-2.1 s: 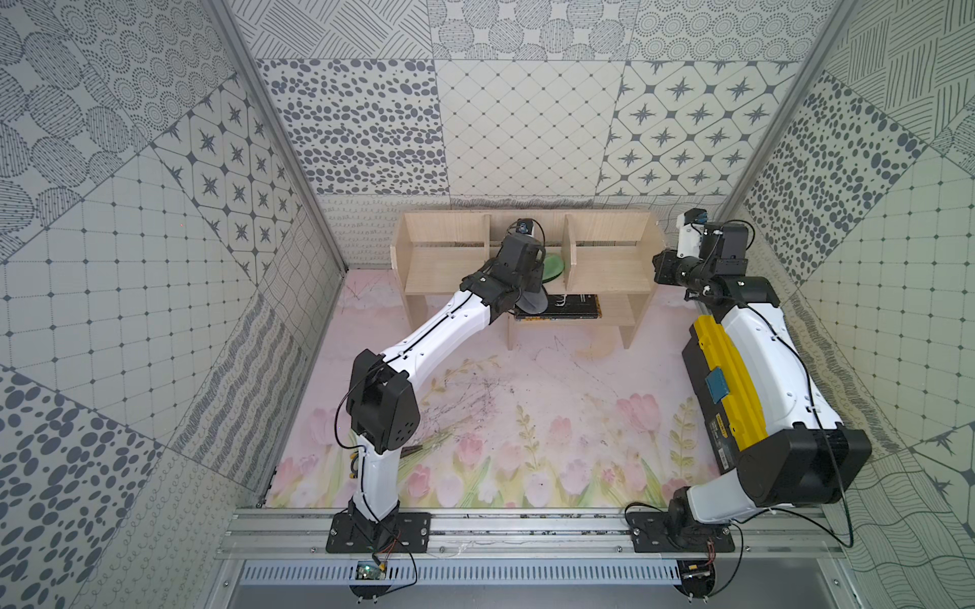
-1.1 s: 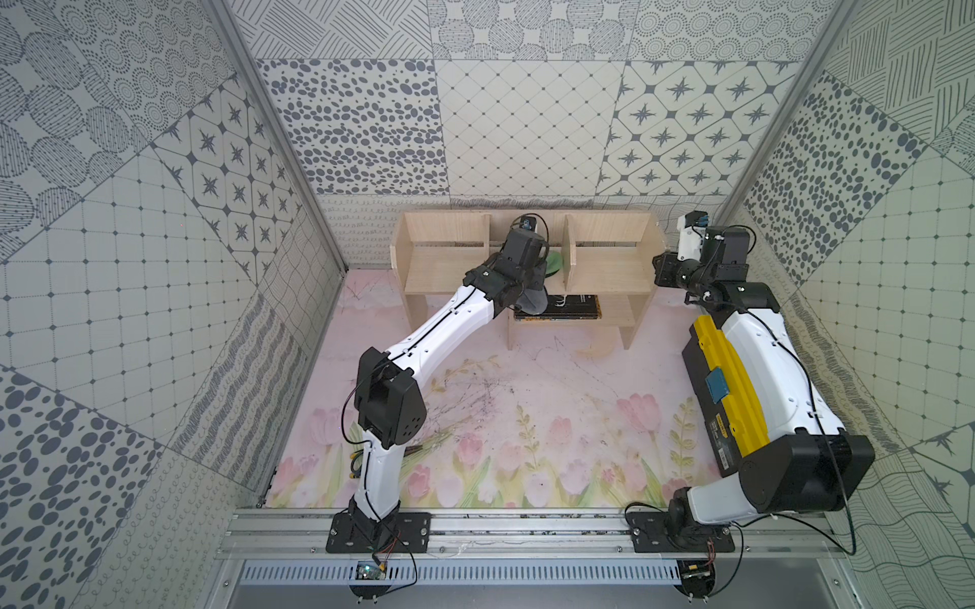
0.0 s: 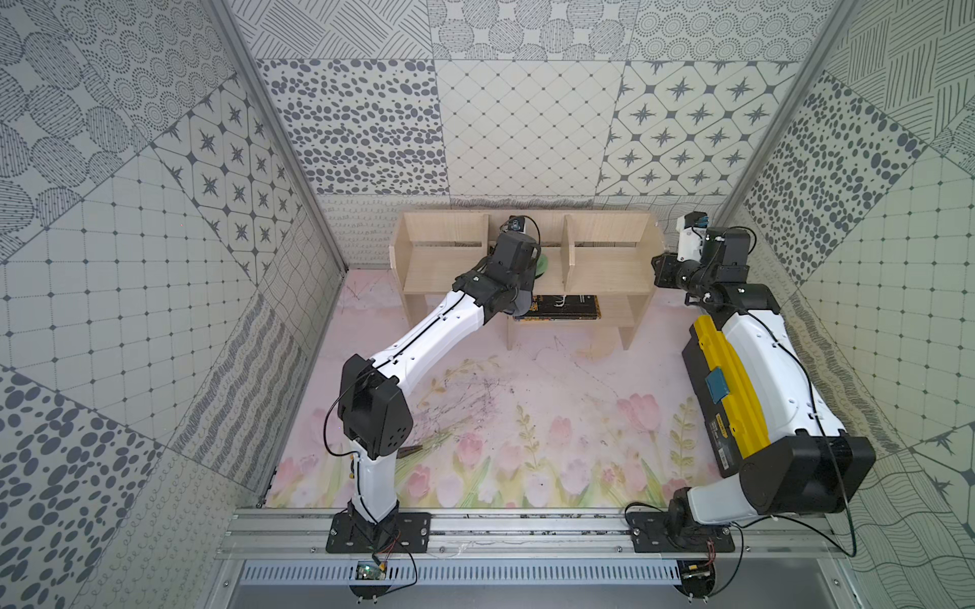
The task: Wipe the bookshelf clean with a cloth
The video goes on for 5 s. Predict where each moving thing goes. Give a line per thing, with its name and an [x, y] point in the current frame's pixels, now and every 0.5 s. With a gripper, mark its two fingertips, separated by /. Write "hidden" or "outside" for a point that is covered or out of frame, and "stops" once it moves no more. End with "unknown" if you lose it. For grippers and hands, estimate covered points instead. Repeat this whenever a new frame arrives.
grey and green cloth: [526, 283] [538, 259] [538, 254] [529, 277] [518, 259] [497, 231] [447, 272] [451, 276] [452, 277] [461, 267] [464, 264]
robot's left gripper: [514, 259]/[518, 259] [531, 222]/[535, 223] [539, 229]/[543, 229] [523, 263]/[527, 263] [534, 223]/[538, 223] [478, 199]/[482, 199] [431, 249]/[435, 249] [430, 256]/[453, 253] [431, 280]/[454, 276] [449, 257]/[452, 257] [456, 249]/[459, 249]

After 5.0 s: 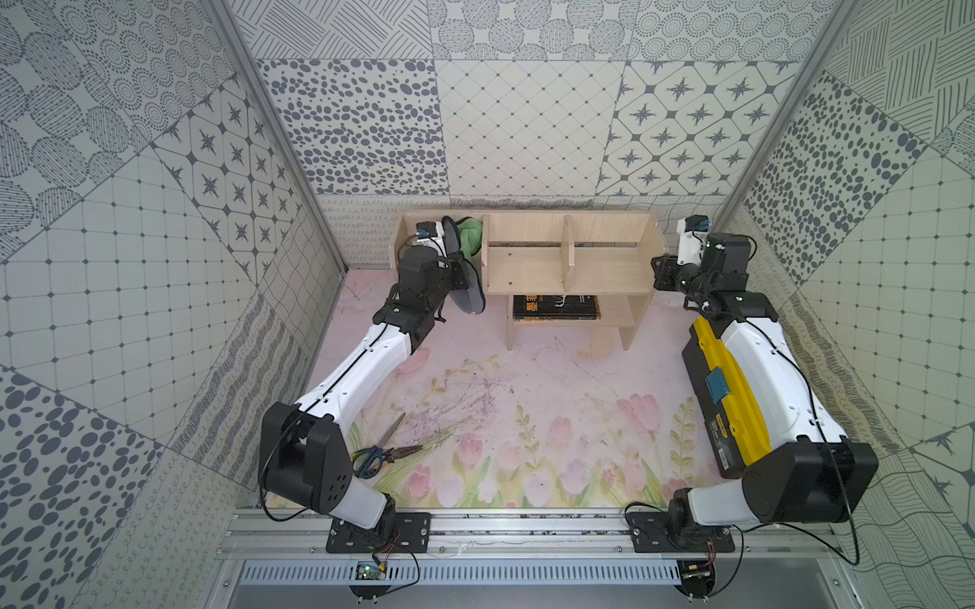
grey and green cloth: [465, 263] [464, 277] [456, 283] [458, 279] [455, 260] [460, 276] [451, 297] [444, 277] [460, 250] [443, 299] [459, 292]
robot's left gripper: [458, 254]/[461, 253] [443, 265]/[467, 264] [447, 249]/[478, 246] [460, 264]/[461, 264] [450, 216]/[454, 216] [454, 255]/[458, 255] [444, 282]/[448, 281] [445, 229]/[449, 229] [460, 204]/[464, 204] [437, 272]/[442, 272] [462, 255]/[466, 255]

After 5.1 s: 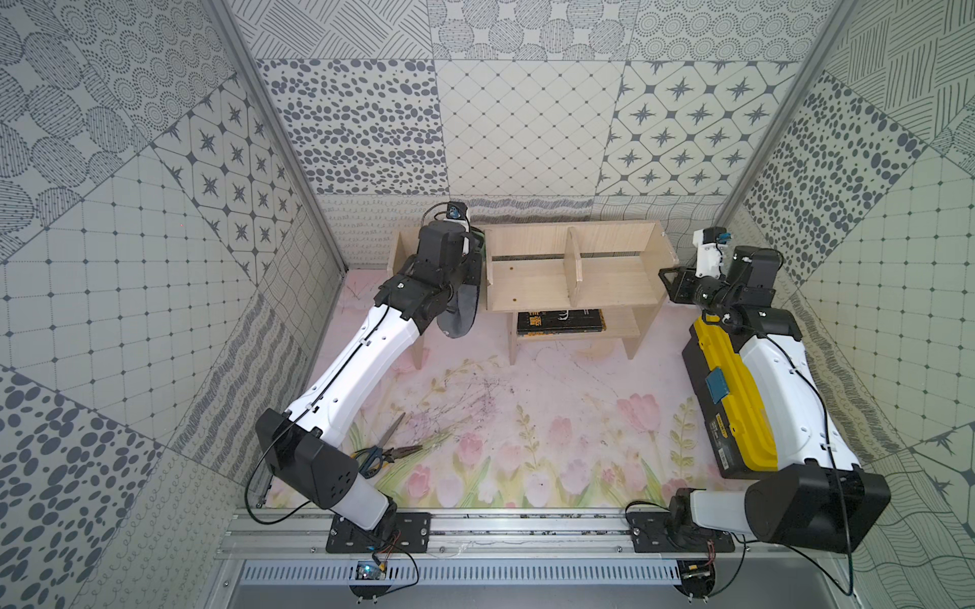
grey and green cloth: [462, 289] [427, 286] [423, 316] [450, 311] [456, 295] [446, 319] [433, 300] [453, 266] [425, 274] [429, 285] [451, 298]
robot's left gripper: [464, 247]/[469, 248] [409, 242]/[413, 242] [429, 290]/[433, 290] [435, 276]/[439, 276] [454, 246]/[459, 246] [439, 297]/[443, 297] [426, 256]/[430, 256] [457, 220]/[461, 220] [403, 239]/[408, 238] [424, 252]/[429, 251] [456, 280]/[460, 280]

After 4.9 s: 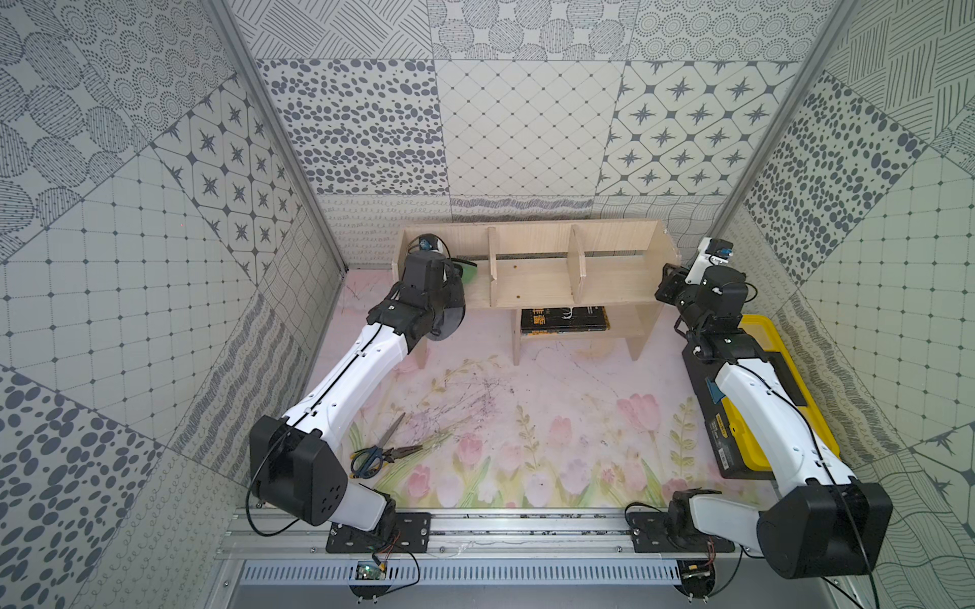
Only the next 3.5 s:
grey and green cloth: [449, 298] [459, 298] [450, 342] [484, 423] stops
robot's left gripper: [448, 279]/[452, 279] [465, 260]/[469, 259] [445, 292]/[449, 293] [485, 388]/[511, 395] [476, 369]/[513, 377] [410, 349]/[451, 351] [382, 375]/[418, 370] [388, 366]/[424, 362]
robot's right gripper: [663, 268]/[670, 270] [657, 270]/[671, 275] [657, 287]/[695, 301] [621, 350]/[661, 354] [646, 365]/[684, 380] [650, 360]/[688, 372] [629, 351]/[664, 354] [629, 345]/[664, 348]

